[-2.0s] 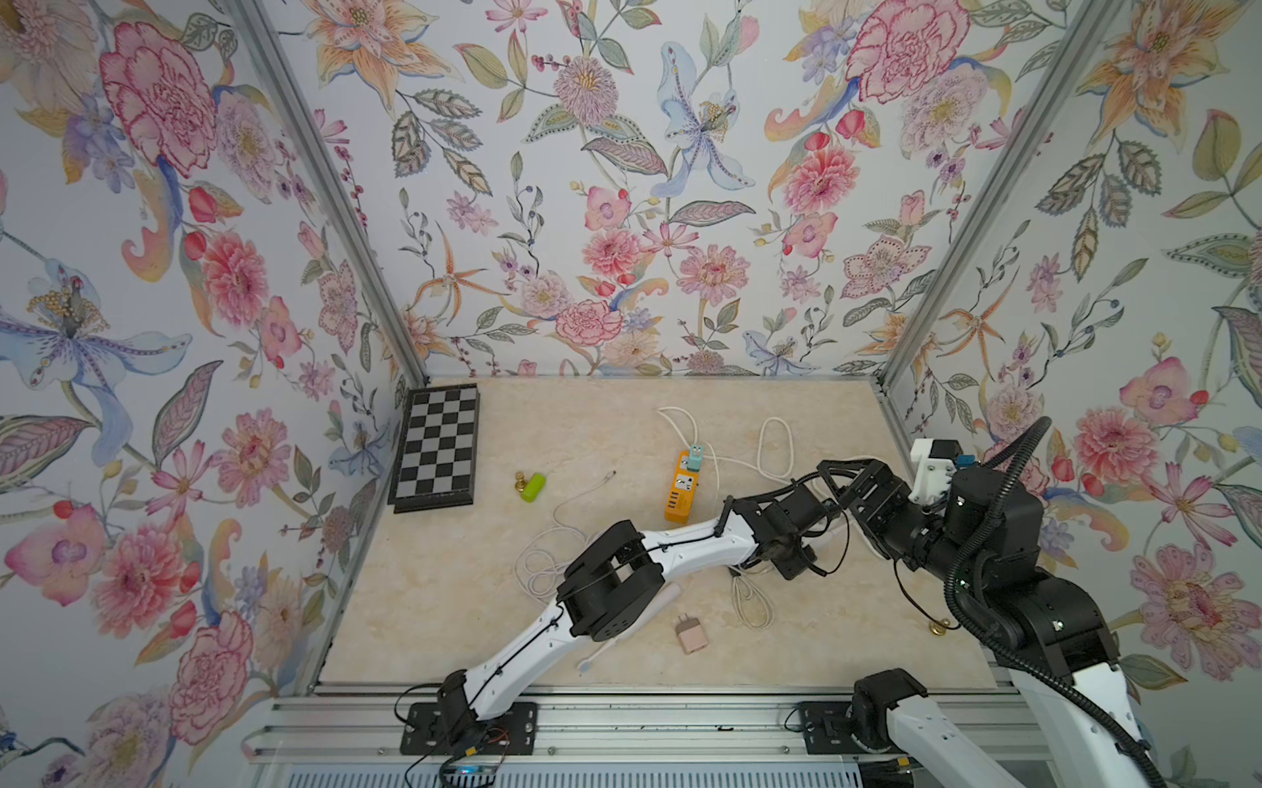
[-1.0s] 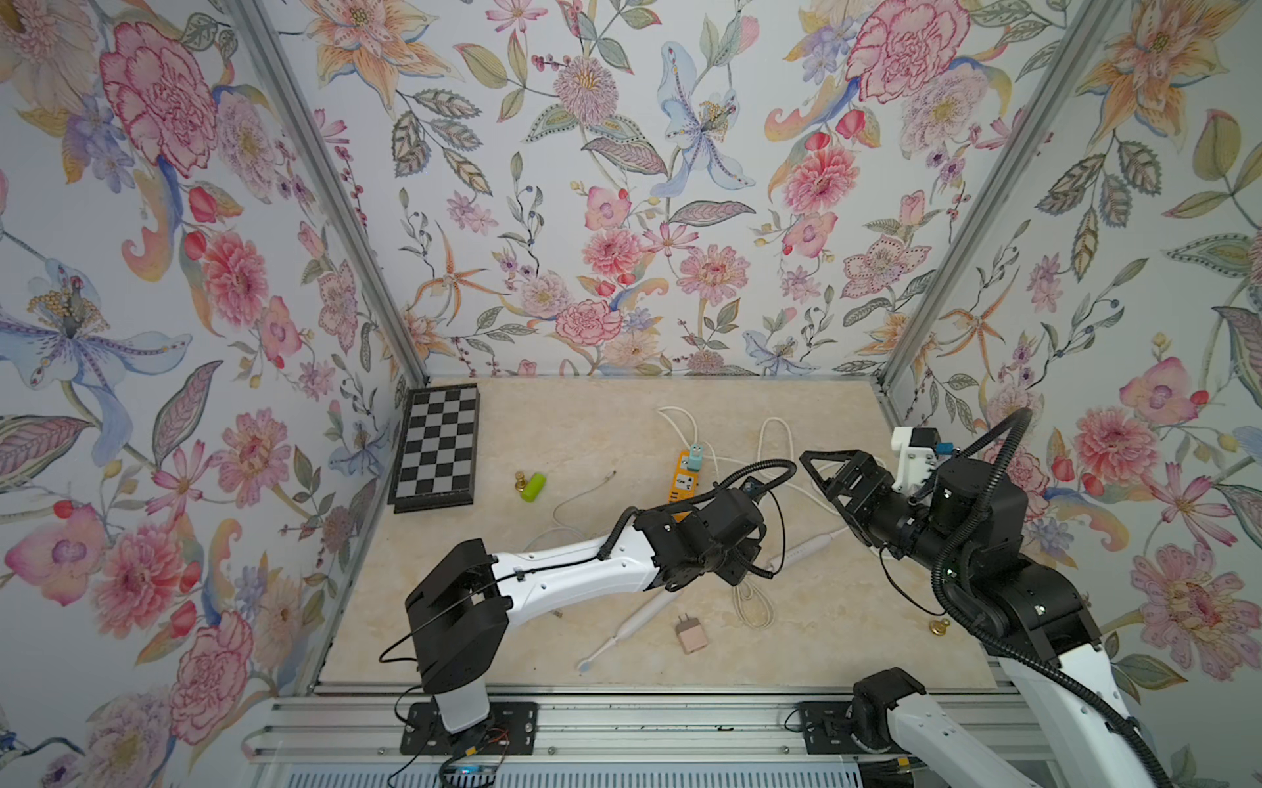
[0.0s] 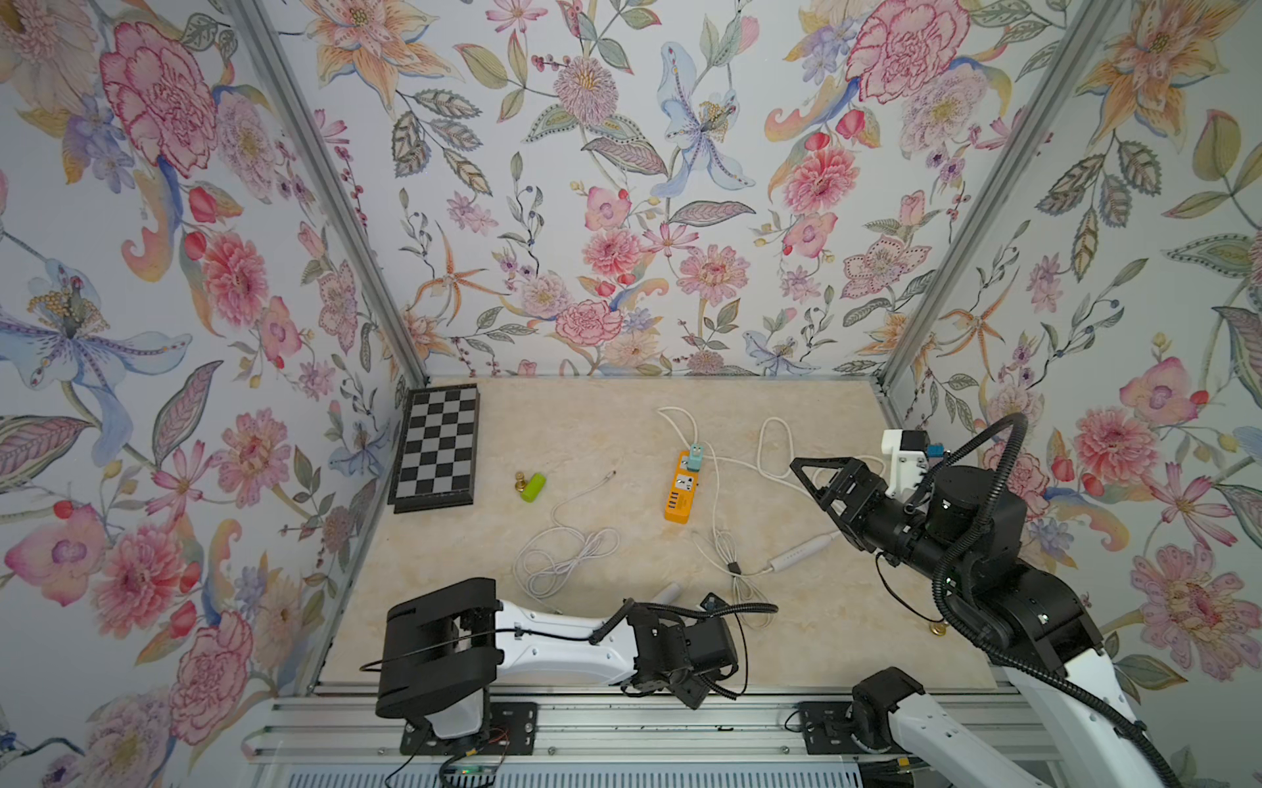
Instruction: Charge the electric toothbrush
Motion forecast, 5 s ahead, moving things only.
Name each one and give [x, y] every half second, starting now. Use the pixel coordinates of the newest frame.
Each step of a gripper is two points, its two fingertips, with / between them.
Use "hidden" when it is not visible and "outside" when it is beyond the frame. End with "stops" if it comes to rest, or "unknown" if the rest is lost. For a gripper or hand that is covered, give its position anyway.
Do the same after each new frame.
pink charger plug: hidden hidden hidden hidden hidden [704, 573] [700, 537] [700, 520] [690, 496] hidden hidden
robot's left gripper: [674, 655]/[706, 681] [716, 610]/[746, 631] [700, 574]/[725, 603] [697, 593]/[713, 620] [701, 598]/[713, 620] [692, 549]/[707, 570] [683, 508]/[699, 529] [692, 512]/[706, 535] [678, 493]/[704, 528] [614, 485]/[664, 508] [592, 499]/[643, 511]
robot's right gripper: [793, 463]/[817, 493] [796, 462]/[820, 492] [794, 461]/[819, 492] [792, 460]/[816, 491] [800, 477]/[832, 501] [795, 495]/[829, 509] [707, 521]/[725, 531] [693, 514]/[703, 518] [690, 500]/[698, 501] [667, 471]/[679, 473] [684, 471]/[696, 473]

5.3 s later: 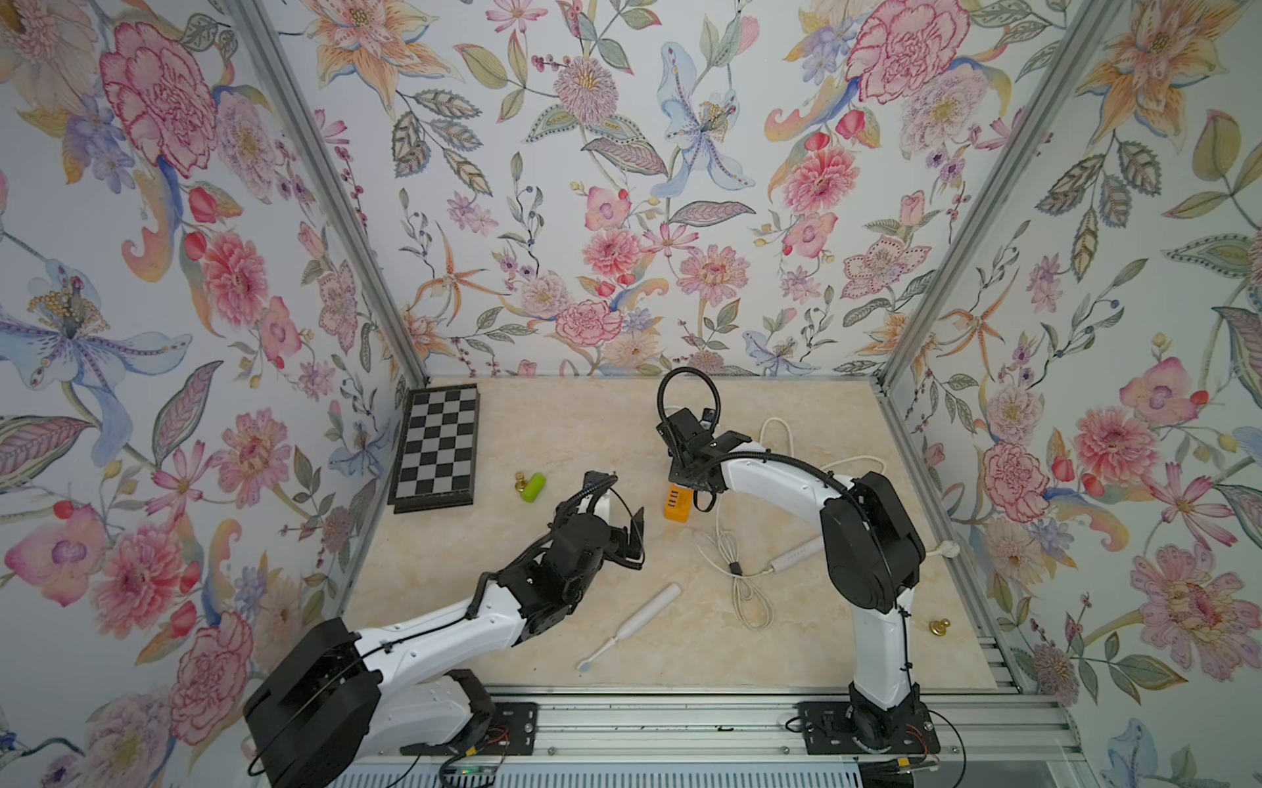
robot's left gripper: [591, 498]/[641, 510] [587, 499]/[638, 509] [578, 505]/[629, 514] [574, 507]/[624, 514] [574, 499]/[625, 505] [570, 502]/[622, 508] [570, 502]/[621, 507] [567, 503]/[618, 508] [540, 529]/[591, 524] [519, 594]/[552, 580] [531, 600]/[551, 590]
robot's right gripper: [689, 470]/[701, 473] [687, 470]/[699, 474] [687, 472]/[699, 475] [689, 478]/[703, 479] [676, 485]/[708, 487] [694, 464]/[716, 466] [702, 475]/[708, 475] [699, 474]/[703, 474] [662, 473]/[685, 475] [657, 525]/[681, 525] [656, 517]/[681, 517]

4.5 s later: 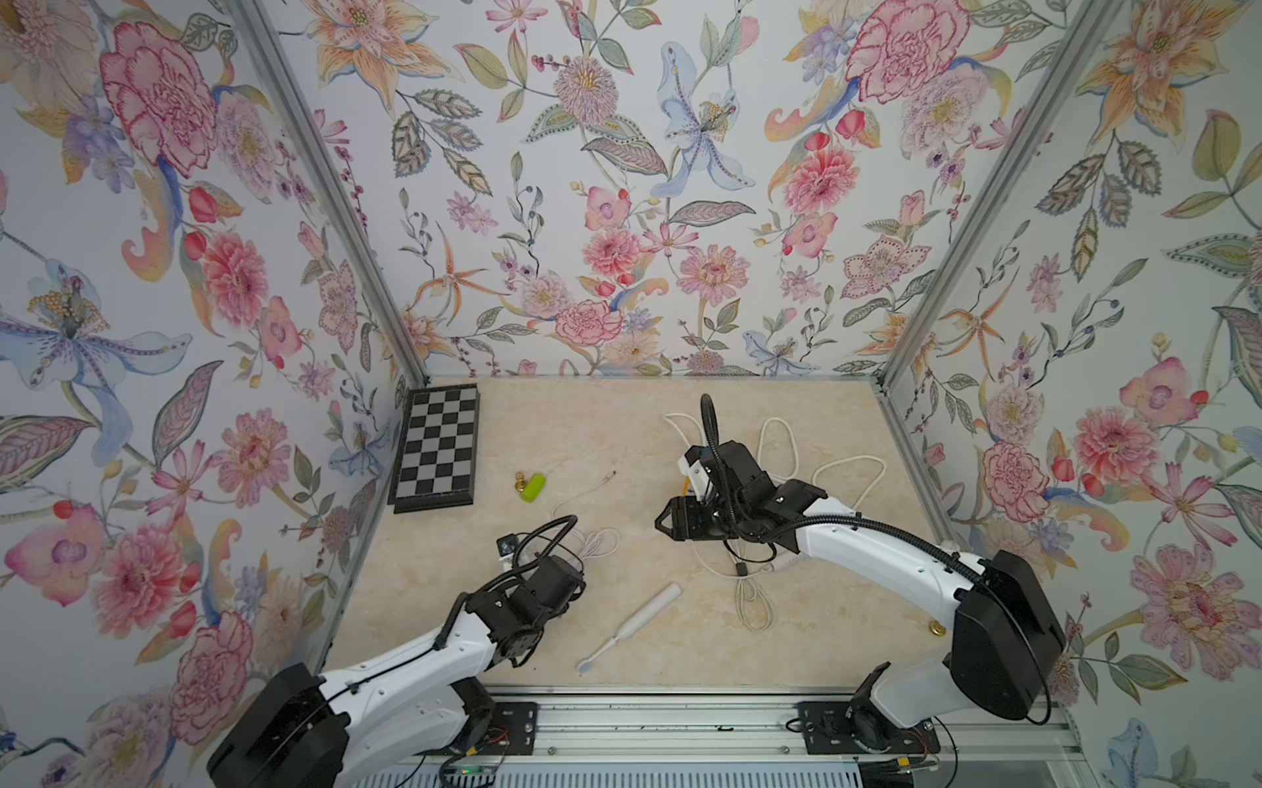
pale lilac charging cable: [568, 550] [572, 548] [577, 545] [582, 540] [586, 531] [605, 537] [619, 541] [619, 540] [623, 544] stops
robot's left gripper: [520, 595]/[551, 582] [532, 600]/[551, 591] [546, 597]/[554, 593] [553, 588]/[555, 587] [582, 524]/[583, 524] [640, 498]/[641, 498] [646, 500]/[647, 500] [625, 496]/[647, 507] [624, 512]/[640, 525] [636, 518]/[639, 521] [655, 521]/[657, 523]
robot's right gripper: [656, 524]/[681, 524] [657, 517]/[681, 517] [660, 518]/[685, 518] [665, 514]/[691, 515] [680, 494]/[701, 499] [654, 479]/[664, 490] [637, 488]/[641, 493] [645, 491]/[646, 492] [646, 489]/[647, 490] [644, 486]/[650, 492] [647, 489]/[662, 498]

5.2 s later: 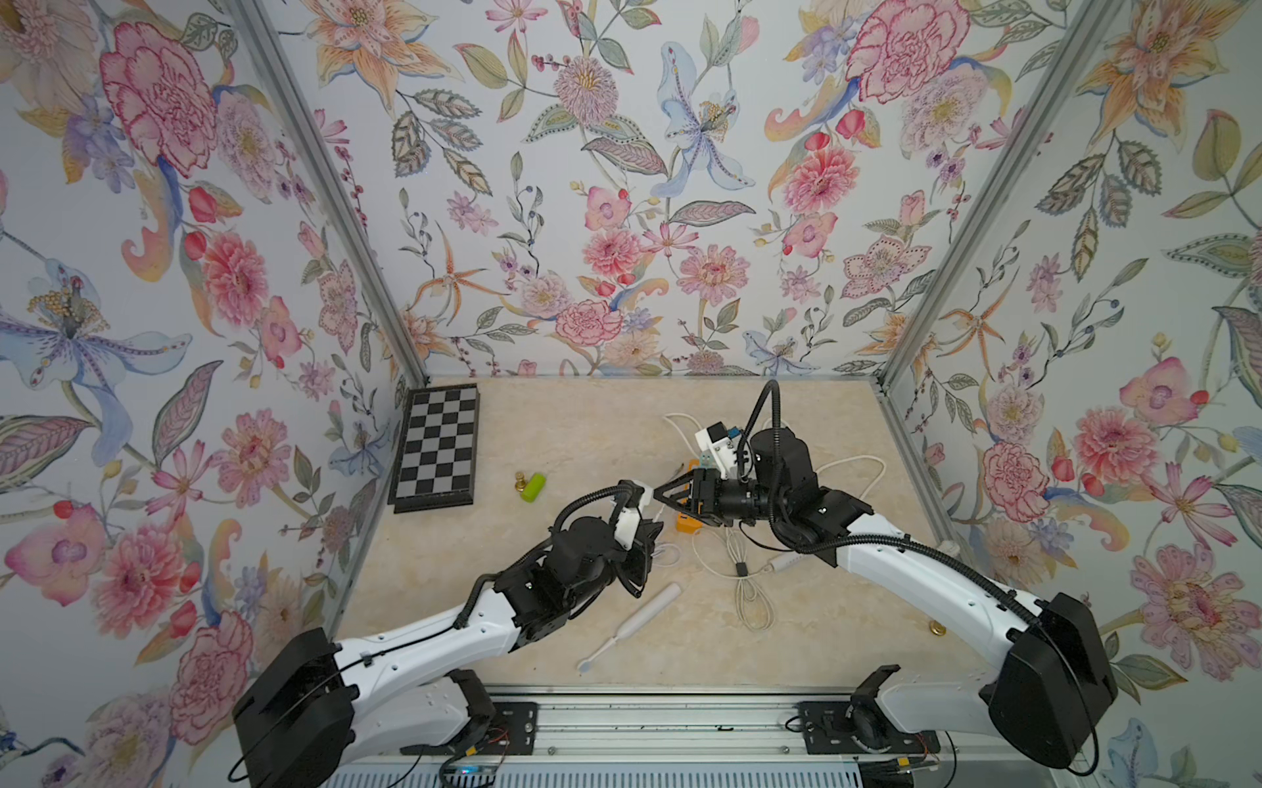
robot's left gripper: [659, 523]/[662, 525] [662, 524]/[665, 526] [658, 522]/[669, 529] [638, 555]/[649, 559] [627, 552]/[635, 553] [623, 531]/[636, 533] [615, 527]/[629, 529] [613, 527]/[627, 529] [609, 525]/[623, 526] [608, 524]/[630, 527] [599, 523]/[639, 531]
robot's right gripper: [655, 495]/[666, 502] [655, 503]/[660, 506] [659, 504]/[660, 504] [681, 491]/[682, 491] [711, 480]/[714, 480] [707, 467]/[710, 468] stops

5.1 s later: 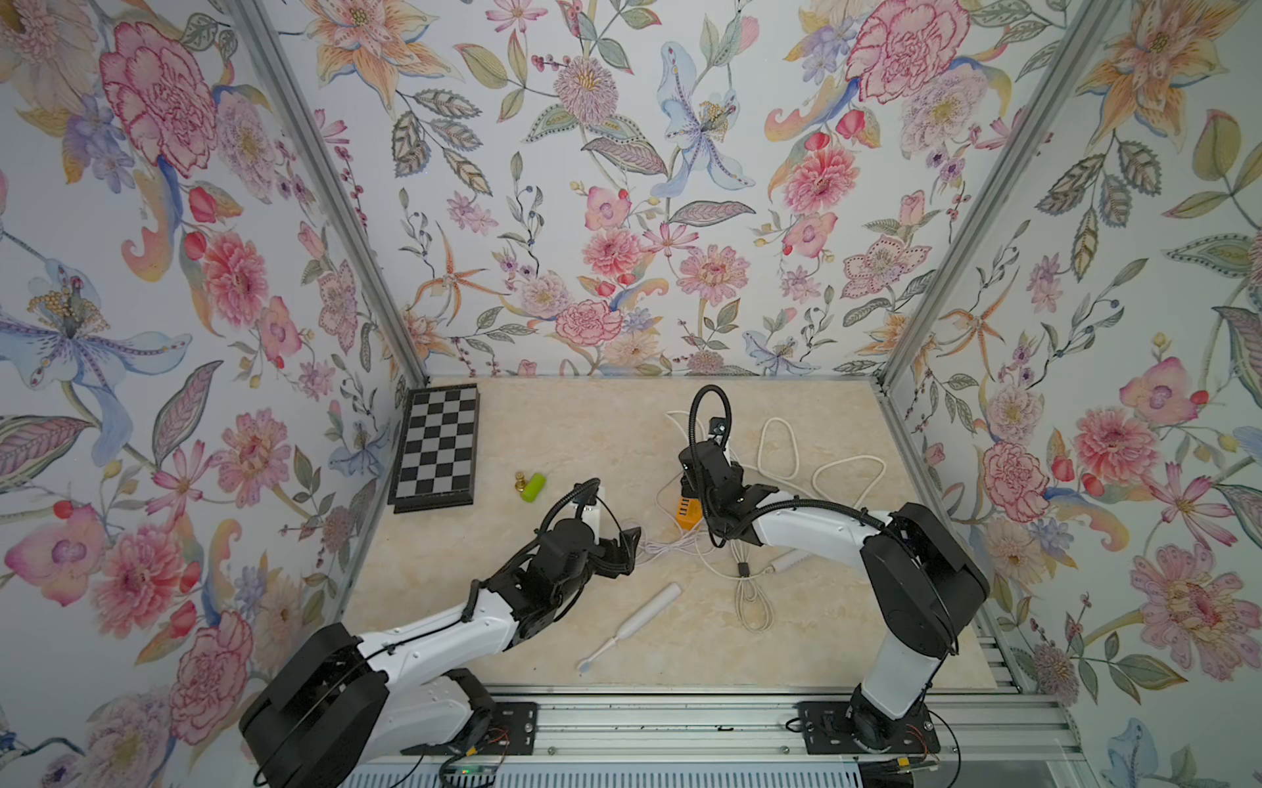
orange power strip: [694, 494] [694, 494] [695, 496] [696, 500] [692, 513] [692, 519] [687, 526] stops
robot's left gripper: [598, 523]/[639, 531] [595, 518]/[641, 528] [595, 519]/[641, 528] [596, 519]/[641, 529] [597, 519]/[643, 529] [598, 519]/[644, 528] [603, 519]/[648, 529] [606, 513]/[652, 524] [624, 495]/[664, 512] [632, 488]/[670, 504] [631, 485]/[669, 501]
robot's right gripper: [704, 463]/[706, 463] [702, 464]/[704, 464] [701, 466]/[703, 466] [701, 468]/[703, 468] [698, 481]/[700, 481] [697, 487]/[699, 487] [690, 503]/[699, 502] [681, 503]/[704, 502] [710, 486]/[733, 488] [698, 505]/[717, 506] [699, 494]/[700, 494]

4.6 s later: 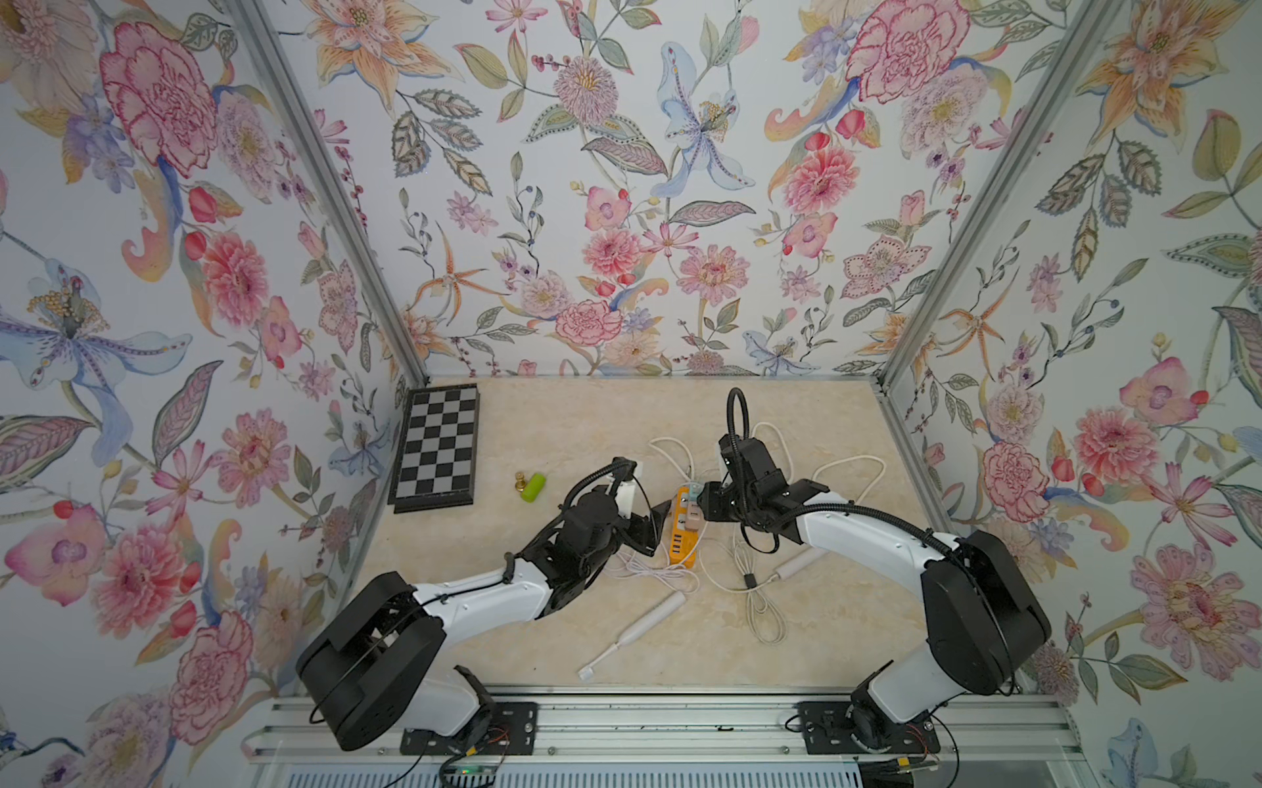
pale lilac charging cable: [659, 556] [675, 548] [691, 541] [696, 537] [698, 542] [697, 545] [696, 547] [691, 557] stops
robot's left gripper: [632, 488]/[670, 504] [627, 480]/[664, 497] [641, 480]/[666, 501] [663, 481]/[677, 496] [677, 480]/[684, 489] [675, 478]/[683, 487] [680, 474]/[681, 476] [678, 479]/[680, 482] [686, 484]/[688, 486] [695, 486]/[697, 489] [701, 489]/[702, 492]
robot's right gripper: [698, 500]/[711, 501] [701, 494]/[702, 494] [725, 476]/[726, 476] [731, 475]/[732, 475] [734, 474]/[735, 474] [735, 474]/[736, 474] [735, 474]/[736, 474] [735, 482]/[752, 483] [692, 486]/[712, 490] [697, 475]/[708, 478] [696, 476]/[702, 477]

